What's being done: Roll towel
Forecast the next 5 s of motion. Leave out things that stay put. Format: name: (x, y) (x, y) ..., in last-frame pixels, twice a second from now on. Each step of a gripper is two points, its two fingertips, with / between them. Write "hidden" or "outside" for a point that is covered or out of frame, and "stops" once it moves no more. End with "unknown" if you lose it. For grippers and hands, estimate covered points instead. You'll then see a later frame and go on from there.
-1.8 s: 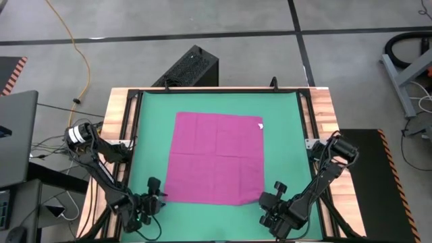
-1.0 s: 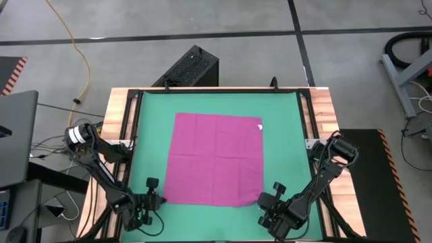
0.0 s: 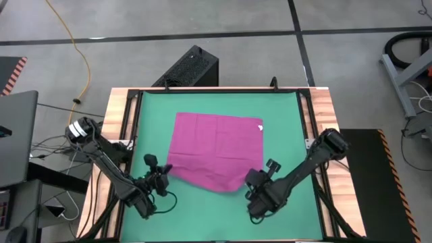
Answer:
pink towel: (216, 151) (216, 146) (216, 141) (217, 139) (218, 137) (218, 136) stops
robot's left gripper: (173, 165)/(173, 165) (175, 149)/(175, 149) (174, 137)/(174, 137) (176, 129)/(176, 129) (186, 130)/(186, 130) (186, 121)/(186, 121) (187, 117)/(187, 117) (183, 117)/(183, 117) (182, 114)/(182, 114) stops
robot's right gripper: (255, 173)/(255, 172) (253, 154)/(254, 154) (254, 140)/(254, 140) (255, 132)/(255, 132) (256, 127)/(256, 127) (257, 121)/(257, 121) (258, 117)/(258, 117) (263, 122)/(263, 122) (264, 120)/(265, 120) (261, 121)/(262, 121) (261, 123)/(264, 121)

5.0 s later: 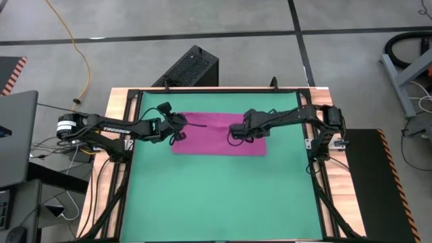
pink towel: (219, 134) (217, 134) (216, 134) (216, 134) (216, 134) (216, 134) (216, 134) (215, 137) (213, 145) stops
robot's left gripper: (181, 113)/(181, 113) (180, 114)/(180, 114) (180, 117)/(180, 117) (175, 115)/(176, 117) (193, 130)/(194, 135) (194, 155)/(194, 158) (191, 151)/(191, 153) (184, 154)/(184, 155) (193, 176)/(192, 178) (205, 160)/(205, 162) (199, 146)/(199, 148)
robot's right gripper: (261, 123)/(264, 121) (254, 124)/(259, 119) (249, 139)/(254, 135) (251, 141)/(255, 137) (244, 142)/(249, 138) (219, 153)/(223, 148) (219, 153)/(223, 148) (217, 158)/(220, 153) (220, 170)/(223, 165) (219, 165)/(222, 163) (221, 164)/(221, 164)

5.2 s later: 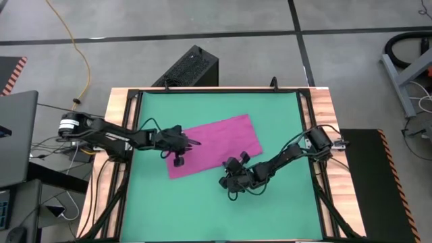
pink towel: (213, 145) (214, 150) (217, 164) (217, 164) (218, 162) (220, 160) (217, 163) stops
robot's left gripper: (193, 146)/(193, 148) (189, 155)/(189, 155) (209, 178)/(209, 178) (211, 150)/(211, 150) (205, 151)/(205, 151) (205, 161)/(206, 161) (200, 154)/(200, 154) (201, 151)/(201, 152) (198, 156)/(196, 162) (200, 151)/(199, 157) (201, 153)/(200, 159)
robot's right gripper: (222, 164)/(223, 164) (221, 173)/(222, 172) (224, 172)/(224, 171) (229, 169)/(229, 169) (232, 164)/(232, 164) (232, 152)/(233, 151) (233, 163)/(234, 162) (231, 167)/(234, 163) (233, 172)/(238, 165) (231, 170)/(236, 163) (235, 169)/(239, 163)

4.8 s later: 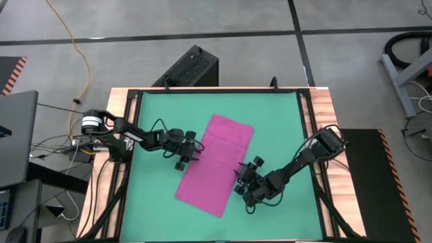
pink towel: (215, 165) (215, 165) (215, 165) (214, 165) (214, 164) (214, 156) (215, 140) (216, 123) (215, 133) (213, 149) (211, 165)
robot's left gripper: (202, 153)/(200, 159) (200, 152)/(199, 158) (200, 152)/(198, 158) (199, 152)/(198, 158) (196, 152)/(195, 156) (198, 152)/(198, 152) (199, 141)/(199, 141) (202, 117)/(202, 117) (200, 120)/(200, 120) (188, 159)/(188, 159) (180, 180)/(178, 185)
robot's right gripper: (233, 170)/(238, 163) (235, 170)/(239, 164) (233, 170)/(238, 163) (230, 169)/(234, 163) (233, 169)/(235, 166) (230, 169)/(230, 169) (231, 156)/(231, 156) (234, 120)/(234, 120) (224, 132)/(224, 132) (211, 183)/(212, 182) (212, 196)/(212, 193)

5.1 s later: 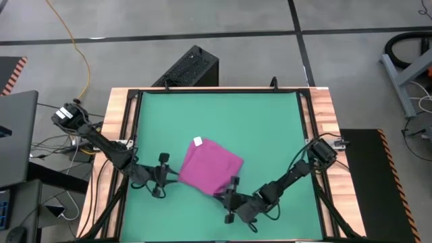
robot's left gripper: (180, 176)/(179, 181) (181, 173)/(180, 178) (182, 172)/(181, 177) (182, 170)/(182, 174) (182, 171)/(182, 175) (184, 168)/(184, 172) (183, 170)/(183, 174) (184, 172)/(184, 176) (184, 173)/(184, 176) (184, 170)/(185, 173) (183, 178)/(184, 180)
robot's right gripper: (214, 197)/(214, 194) (216, 201)/(218, 192) (216, 202)/(218, 193) stops

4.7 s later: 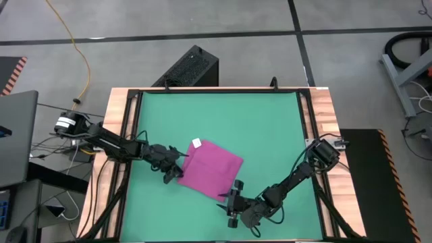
robot's left gripper: (184, 173)/(184, 176) (184, 178)/(185, 180) (188, 165)/(189, 168) (185, 164)/(186, 167) (186, 171)/(187, 174) (184, 177)/(185, 179) (183, 177)/(185, 179) (185, 177)/(186, 179) (183, 175)/(184, 177) (182, 178)/(184, 180) (185, 181)/(186, 184)

